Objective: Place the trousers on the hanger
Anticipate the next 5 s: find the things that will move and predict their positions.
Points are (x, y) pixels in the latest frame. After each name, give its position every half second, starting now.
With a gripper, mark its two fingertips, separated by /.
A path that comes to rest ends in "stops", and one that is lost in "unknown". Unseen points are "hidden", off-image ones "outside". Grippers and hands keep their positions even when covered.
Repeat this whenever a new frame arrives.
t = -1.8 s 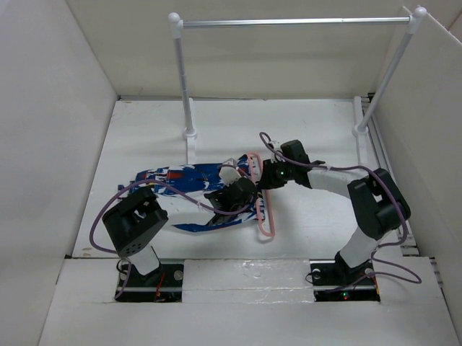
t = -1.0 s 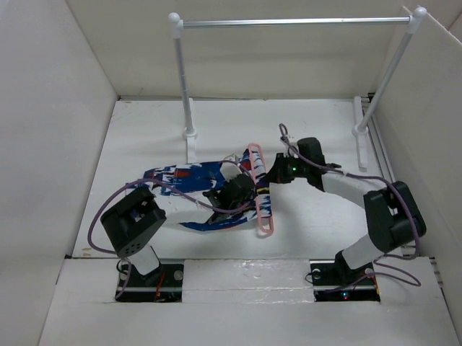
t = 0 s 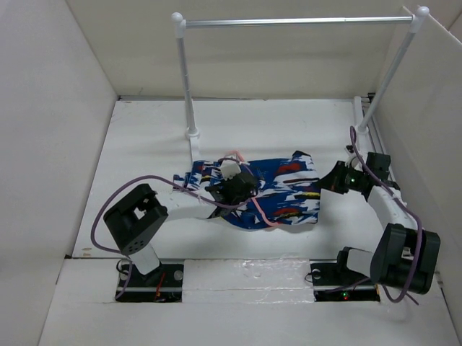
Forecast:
blue patterned trousers: (254, 190) (257, 187) (258, 187) (258, 188) (261, 186) (270, 181) (269, 182) (266, 180) stops
pink hanger: (250, 190) (255, 188) (256, 187) (258, 186) (260, 185) (261, 186) (260, 186) (261, 176) (262, 165) (264, 158) (270, 161)
robot's left gripper: (245, 188)/(247, 188) (247, 195)/(248, 195) (253, 195)/(260, 193) (260, 191)/(262, 190) (260, 190)/(262, 190) (258, 188)/(260, 188) (260, 186)/(262, 186) (263, 149)/(266, 149) (261, 151)/(264, 151) (260, 151)/(266, 150) (270, 158)/(281, 157)
robot's right gripper: (316, 183)/(316, 183) (318, 180)/(318, 180) (318, 178)/(318, 178) (317, 182)/(317, 182) (318, 176)/(318, 176) (327, 164)/(327, 164) (323, 172)/(328, 174) (285, 161)/(296, 154) (246, 182)/(254, 179) (246, 189)/(247, 189) (252, 198)/(254, 198)

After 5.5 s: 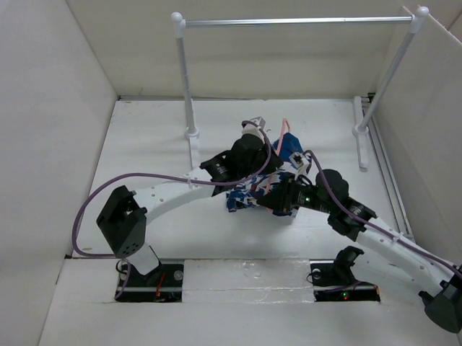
blue patterned trousers: (270, 177) (265, 179) (264, 179) (263, 181) (271, 162) (300, 111) (321, 84) (335, 80) (348, 82) (345, 87) (339, 90)
pink hanger: (275, 164) (266, 165) (264, 166) (260, 168) (268, 150) (299, 94) (320, 61) (339, 57) (354, 58) (353, 67) (357, 64)
robot's left gripper: (280, 161)/(282, 161) (274, 163)/(276, 162) (270, 163)/(272, 163) (267, 166)/(269, 166) (267, 150)/(276, 149) (254, 82)/(279, 81) (228, 154)/(250, 154) (225, 159)/(246, 158) (226, 160)/(246, 158) (224, 157)/(251, 154) (226, 146)/(257, 144)
robot's right gripper: (256, 200)/(258, 199) (259, 190)/(267, 189) (257, 190)/(264, 187) (242, 189)/(246, 188) (244, 177)/(245, 177) (269, 117)/(269, 118) (298, 58)/(297, 60) (318, 51)/(318, 53) (334, 58)/(334, 60) (358, 61)/(358, 70) (376, 75)/(399, 79)

